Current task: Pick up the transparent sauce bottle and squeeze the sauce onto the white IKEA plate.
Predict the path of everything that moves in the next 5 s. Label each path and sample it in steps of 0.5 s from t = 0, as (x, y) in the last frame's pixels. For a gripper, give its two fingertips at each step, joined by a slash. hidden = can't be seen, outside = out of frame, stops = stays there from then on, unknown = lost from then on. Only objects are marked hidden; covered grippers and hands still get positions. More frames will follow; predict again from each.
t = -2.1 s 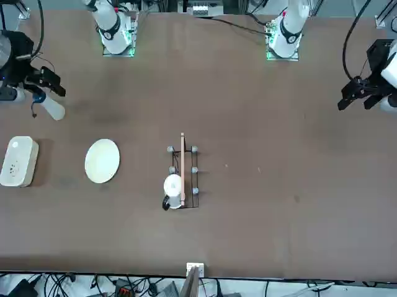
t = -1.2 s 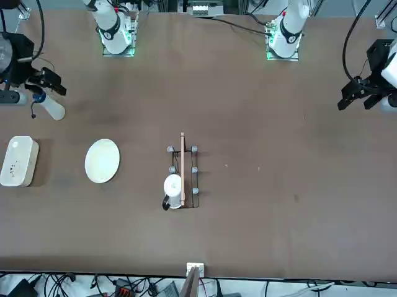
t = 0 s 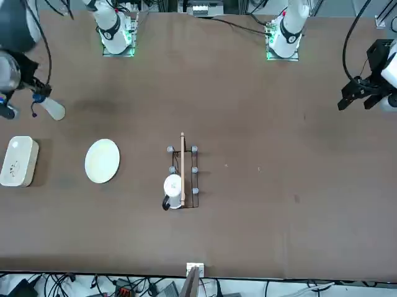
transparent sauce bottle with blue cap: (51, 107) (51, 107) (51, 107) (51, 107) (51, 107) (51, 105) (50, 105) (50, 105) (49, 106) (46, 113) (43, 121)
left gripper: (45, 94)/(50, 90) (46, 101)/(52, 90) (48, 107)/(55, 90) (47, 110)/(56, 90) (44, 108)/(54, 90) (42, 107)/(53, 89) (40, 108)/(51, 89) (38, 109)/(48, 91) (38, 107)/(47, 93) (36, 115)/(43, 101) (34, 126)/(38, 111)

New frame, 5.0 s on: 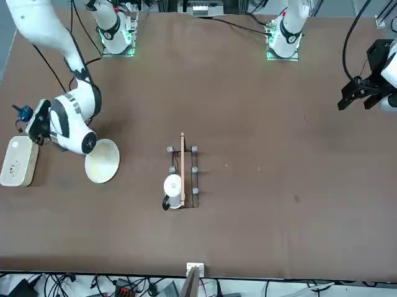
transparent sauce bottle with blue cap: (43, 121) (66, 137) (100, 148) (125, 149) (134, 148) (130, 150) (127, 151) (125, 153) (123, 154) (116, 154) (108, 149)
left gripper: (34, 126)/(38, 111) (57, 145)/(58, 130) (95, 160)/(93, 142) (124, 162)/(121, 142) (133, 161)/(129, 140) (128, 162)/(125, 143) (124, 163)/(120, 145) (125, 163)/(120, 146) (124, 163)/(118, 147) (117, 163)/(111, 147) (110, 158)/(102, 144)

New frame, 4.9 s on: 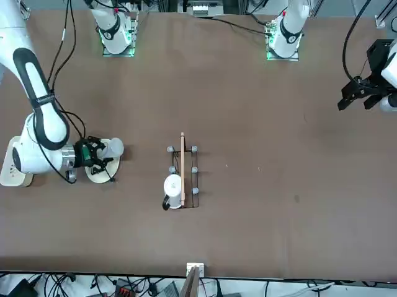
transparent sauce bottle with blue cap: (110, 150) (105, 144) (105, 140) (108, 138) (111, 136) (115, 136) (117, 140) (117, 146) (111, 151) (109, 150) (107, 150)
left gripper: (112, 160)/(104, 145) (108, 154)/(98, 140) (108, 150)/(98, 137) (112, 148)/(102, 134) (115, 147)/(105, 132) (119, 147)/(109, 132) (121, 151)/(112, 136) (120, 157)/(112, 141) (114, 162)/(106, 145) (110, 161)/(102, 146) (108, 161)/(100, 146)

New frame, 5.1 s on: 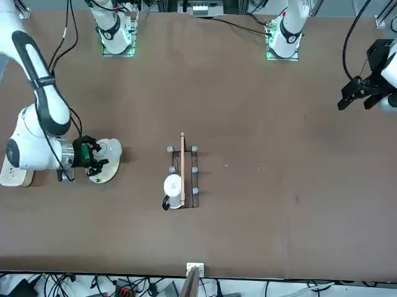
transparent sauce bottle with blue cap: (107, 150) (110, 150) (111, 149) (109, 147) (98, 141) (78, 135) (61, 129) (56, 123) (52, 116) (50, 110) (50, 110)
left gripper: (107, 161)/(100, 147) (109, 160)/(103, 147) (109, 159)/(105, 144) (109, 157)/(106, 139) (97, 153)/(96, 134) (71, 146)/(72, 127) (50, 137)/(53, 119) (45, 127)/(51, 111) (42, 118)/(50, 105) (39, 111)/(48, 99) (40, 110)/(48, 98)

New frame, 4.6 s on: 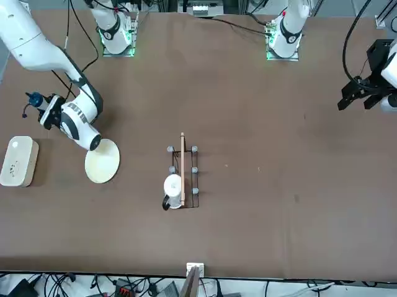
left gripper: (38, 110)/(47, 98) (40, 110)/(48, 98) (40, 110)/(48, 98) (39, 110)/(48, 98) (39, 111)/(49, 98) (40, 112)/(50, 97) (42, 112)/(52, 97) (44, 113)/(54, 96) (46, 117)/(56, 98) (48, 124)/(59, 105) (45, 135)/(55, 116)

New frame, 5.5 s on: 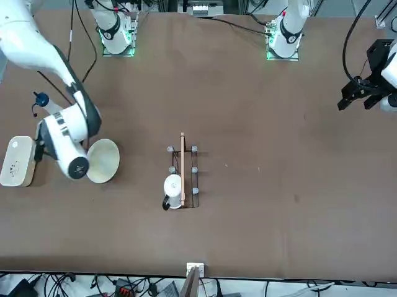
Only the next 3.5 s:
left gripper: (40, 148)/(50, 130) (37, 155)/(54, 146) (47, 159)/(60, 152) (47, 158)/(53, 146) (45, 147)/(52, 138) (51, 131)/(58, 127) (59, 115)/(51, 115) (65, 104)/(43, 106)

